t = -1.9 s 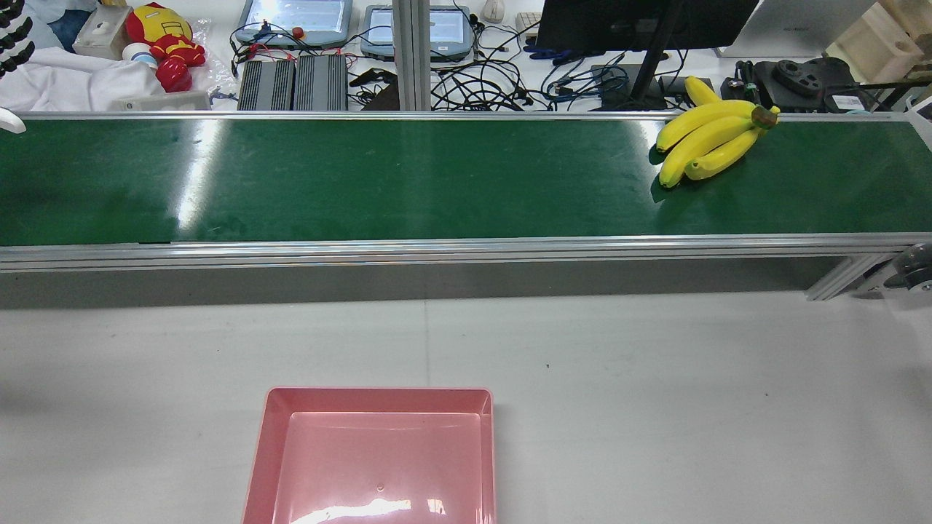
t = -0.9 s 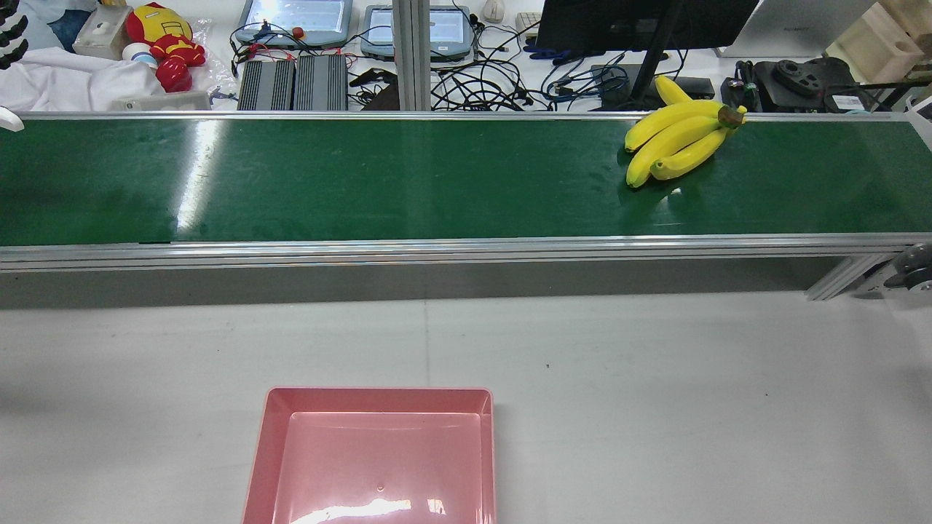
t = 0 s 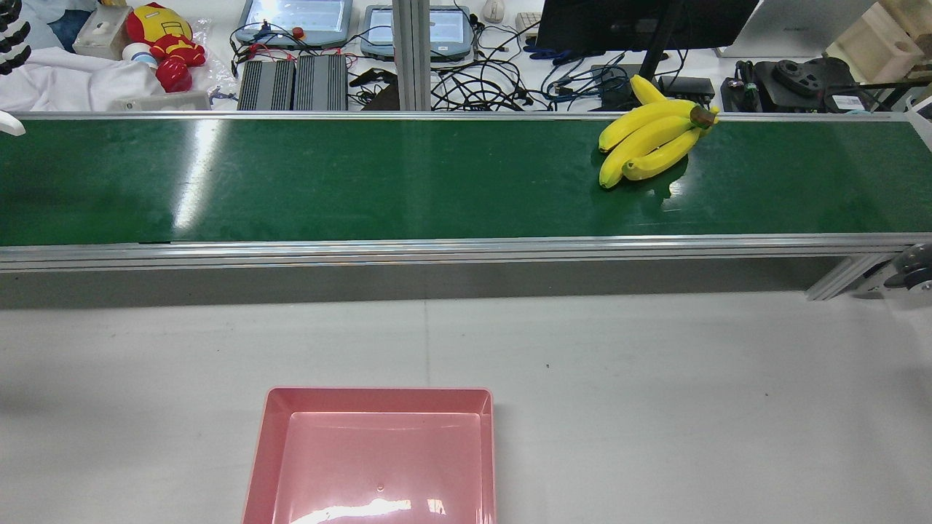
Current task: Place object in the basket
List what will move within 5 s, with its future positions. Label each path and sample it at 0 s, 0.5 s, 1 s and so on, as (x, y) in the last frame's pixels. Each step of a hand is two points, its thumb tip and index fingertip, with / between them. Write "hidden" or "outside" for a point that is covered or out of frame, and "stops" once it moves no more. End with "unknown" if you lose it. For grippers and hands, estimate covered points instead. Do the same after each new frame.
yellow banana bunch: (654, 134) (639, 134) (624, 134) (608, 134) (592, 134) (576, 134) (561, 134) (543, 134) (527, 134) (512, 134) (496, 134)

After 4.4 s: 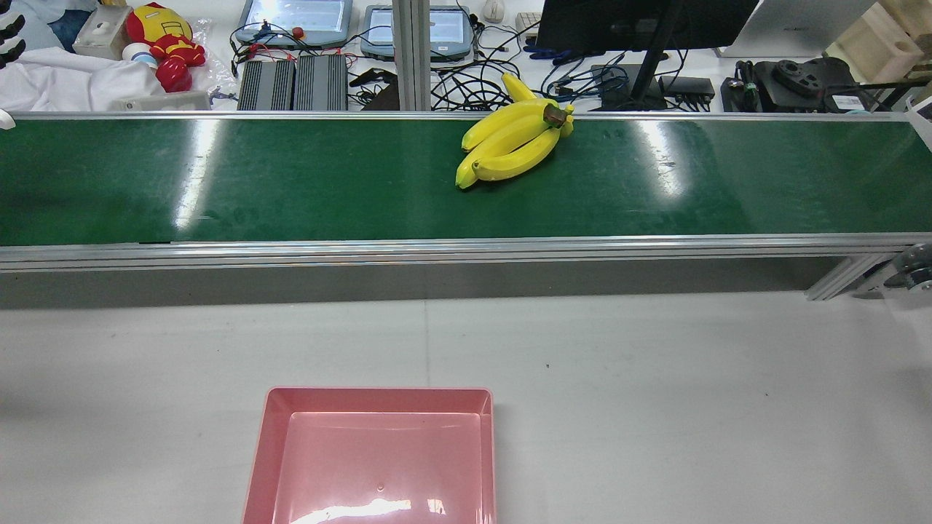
yellow banana bunch: (515, 134) (500, 134) (483, 134) (466, 134) (451, 134) (434, 134) (418, 134) (401, 134) (384, 134) (368, 134) (352, 134)
five-fingered robot hand: (15, 125)/(10, 0) (16, 129)/(12, 0) (17, 131)/(13, 0) (20, 134)/(14, 0) (33, 138)/(20, 0) (66, 138)/(44, 0) (82, 140)/(66, 0) (107, 149)/(96, 3) (138, 160)/(129, 8) (147, 172)/(141, 22) (147, 173)/(143, 25)

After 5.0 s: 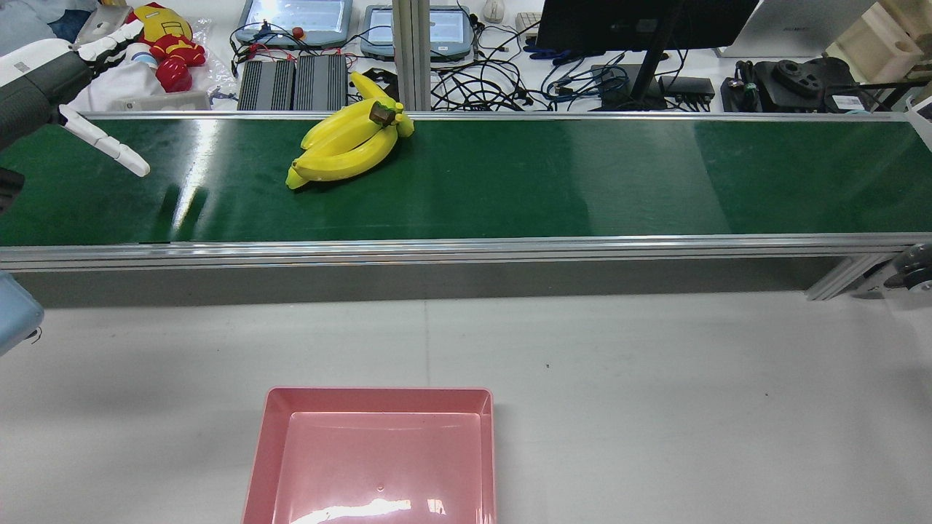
yellow banana bunch: (352, 134) (335, 134) (318, 134) (302, 134) (285, 134) (269, 134) (252, 134) (234, 134) (217, 134) (202, 135) (188, 135)
five-fingered robot hand: (147, 173)/(143, 25) (148, 169)/(141, 23) (149, 167)/(140, 22) (149, 167)/(141, 23) (149, 165)/(140, 22) (159, 164)/(149, 23) (189, 167)/(173, 32) (205, 172)/(191, 45) (223, 173)/(207, 58) (225, 178)/(213, 74) (226, 184)/(220, 90)

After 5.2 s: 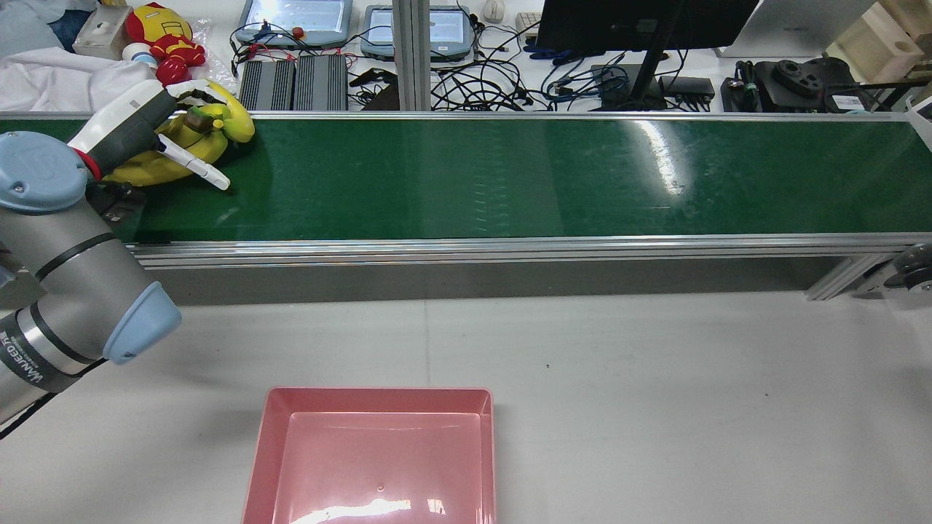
yellow banana bunch: (181, 135) (161, 131) (140, 128) (135, 165) (230, 288) (271, 363) (283, 415) (300, 412) (301, 409) (359, 452) (379, 466)
five-fingered robot hand: (227, 186)/(223, 98) (213, 153)/(207, 80) (199, 120)/(192, 63) (208, 155)/(194, 88) (296, 300)/(299, 218) (310, 386)/(341, 298) (293, 442)/(351, 352) (296, 435)/(372, 333) (289, 431)/(379, 322) (267, 501)/(379, 342) (225, 523)/(363, 338)

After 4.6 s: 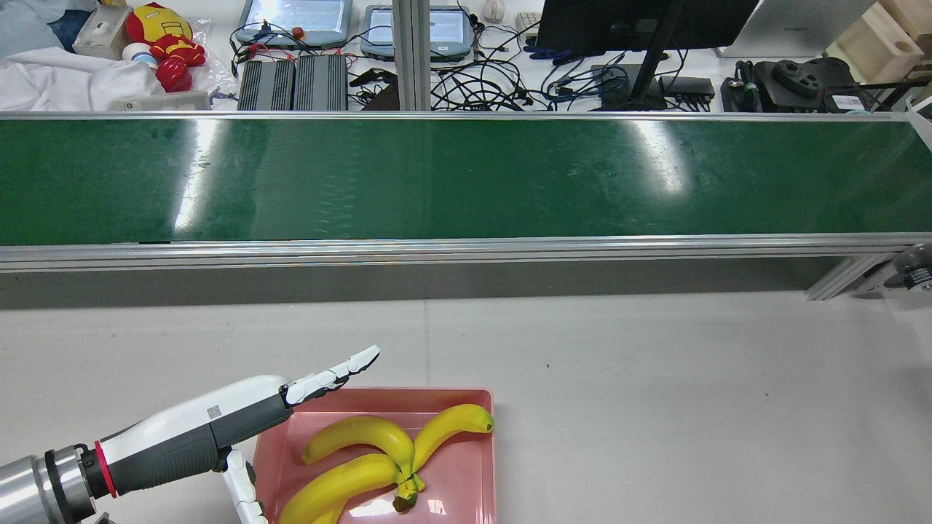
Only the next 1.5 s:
five-fingered robot hand: (261, 523)/(379, 349) (214, 523)/(358, 335) (166, 523)/(337, 320) (131, 523)/(322, 309)

